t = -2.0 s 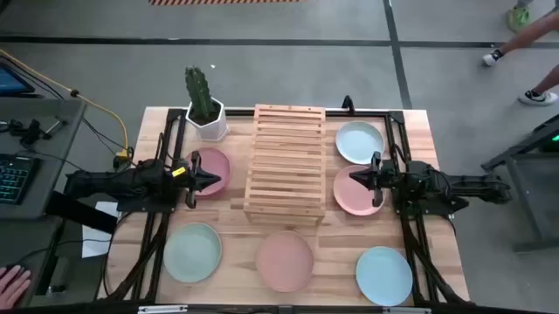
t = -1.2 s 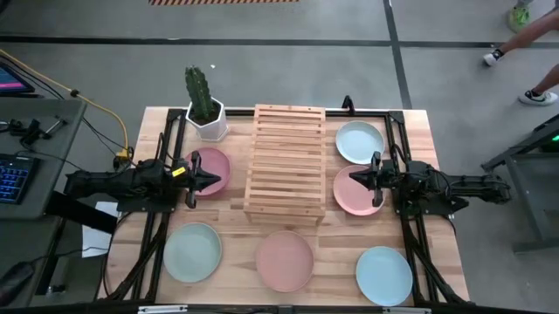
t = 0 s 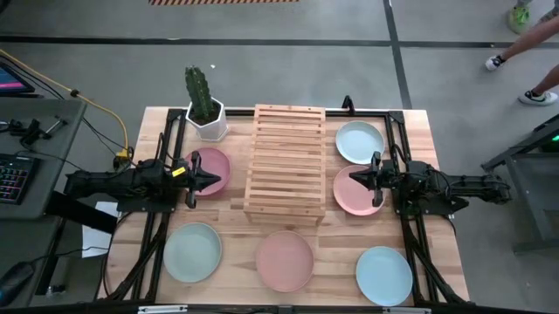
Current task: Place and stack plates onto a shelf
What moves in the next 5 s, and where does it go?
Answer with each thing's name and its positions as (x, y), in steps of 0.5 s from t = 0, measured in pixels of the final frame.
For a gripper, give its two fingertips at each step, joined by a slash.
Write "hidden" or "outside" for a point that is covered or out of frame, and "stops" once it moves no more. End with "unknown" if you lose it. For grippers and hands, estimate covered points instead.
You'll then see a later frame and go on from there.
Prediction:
pale blue plate: (360, 142) (360, 142) (360, 142) (360, 142) (360, 142) (358, 141) (358, 137) (359, 131) (352, 120) (308, 116) (290, 122)
robot's right gripper: (350, 175)/(350, 175) (350, 175)/(350, 175) (350, 174)/(350, 174) (358, 143)/(358, 142) (372, 151)/(380, 153) (372, 152)/(378, 155) (374, 154)/(378, 156) (378, 146)/(378, 146) (388, 116)/(388, 116) (332, 99)/(332, 99) (306, 107)/(306, 107)

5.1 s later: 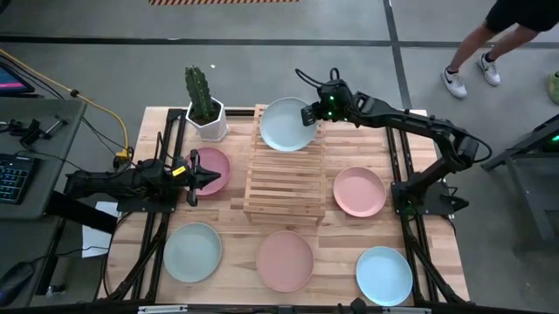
bright pink plate: (205, 172) (205, 172) (205, 172) (205, 172) (205, 172) (205, 172) (205, 171) (206, 170) (200, 152) (262, 179) (276, 177)
robot's left gripper: (221, 175)/(221, 175) (221, 175)/(221, 175) (221, 175)/(221, 175) (221, 175)/(221, 175) (220, 172)/(220, 178) (220, 187)/(224, 194) (218, 183)/(222, 190) (218, 185)/(218, 186) (213, 171)/(213, 171) (256, 207)/(256, 207) (273, 205)/(273, 205)
robot's right gripper: (308, 108)/(308, 108) (311, 107)/(311, 107) (308, 105)/(315, 103) (336, 128)/(343, 123) (342, 146)/(347, 142) stops

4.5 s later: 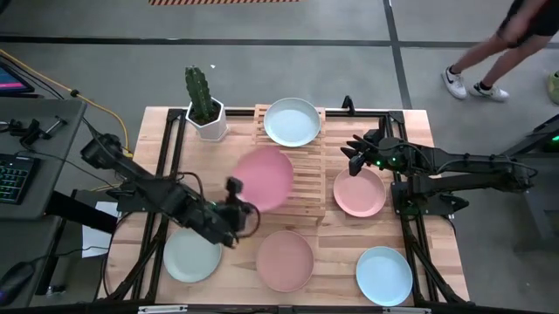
bright pink plate: (262, 179) (276, 177) (287, 175) stops
robot's left gripper: (256, 207)/(256, 207) (273, 205)/(273, 205) (277, 200)/(276, 201) (278, 192)/(276, 200) (252, 184)/(250, 196) (239, 180)/(239, 191) stops
robot's right gripper: (341, 148)/(346, 144) (341, 148)/(346, 144) (341, 148)/(346, 144) (341, 148)/(346, 144) (340, 150)/(344, 145) (343, 166)/(348, 162) (363, 204)/(369, 202) (371, 208)/(379, 207) (370, 202)/(378, 201) (377, 204)/(385, 204) (372, 202)/(380, 203)

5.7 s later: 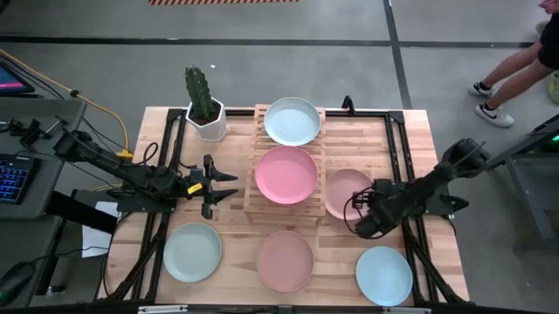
light pink plate: (349, 194) (349, 179) (344, 162) (330, 142) (318, 140) (305, 153) (293, 167) (287, 174) (284, 178) stops
robot's right gripper: (373, 193)/(373, 193) (375, 180)/(375, 180) (375, 150)/(375, 150) (378, 110)/(378, 110) (329, 135)/(329, 135) (316, 144)/(316, 144) (312, 147)/(312, 147) (307, 154)/(311, 151) (313, 161)/(321, 153) (345, 184)/(354, 177) (354, 247)/(359, 241)

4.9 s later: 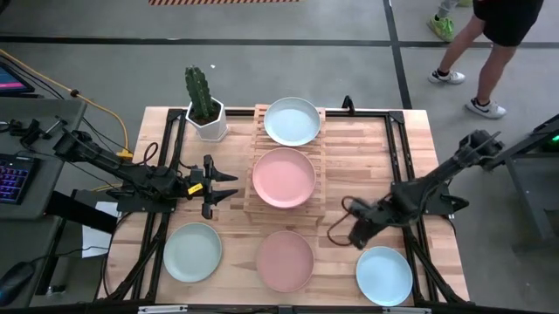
sky blue plate: (384, 276) (384, 276) (384, 276) (383, 275) (373, 271) (349, 263) (322, 235) (296, 142) (294, 103) (293, 110) (293, 116)
robot's right gripper: (352, 237)/(358, 231) (371, 252)/(377, 245) (373, 252)/(375, 242) (376, 254)/(377, 244) (370, 244)/(371, 244) (360, 240)/(360, 240) (332, 219)/(332, 219) (322, 122)/(322, 122) (315, 98)/(315, 98) (317, 103)/(317, 103) (316, 108)/(316, 108)

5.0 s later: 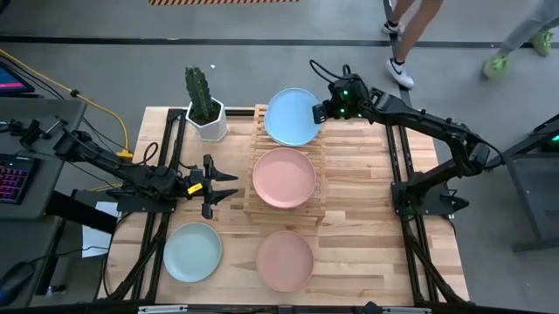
robot's left gripper: (238, 179)/(238, 190) (238, 179)/(238, 190) (238, 179)/(238, 190) (238, 180)/(239, 190) (238, 179)/(239, 190) (231, 224)/(227, 233) (218, 226)/(222, 233) (222, 236)/(222, 243) (219, 243)/(214, 248) stops
robot's right gripper: (316, 108)/(316, 108) (314, 110)/(317, 109) (319, 114)/(325, 110) (335, 151)/(340, 145) (332, 161)/(335, 154) (331, 165)/(333, 158) (326, 169)/(329, 162) stops

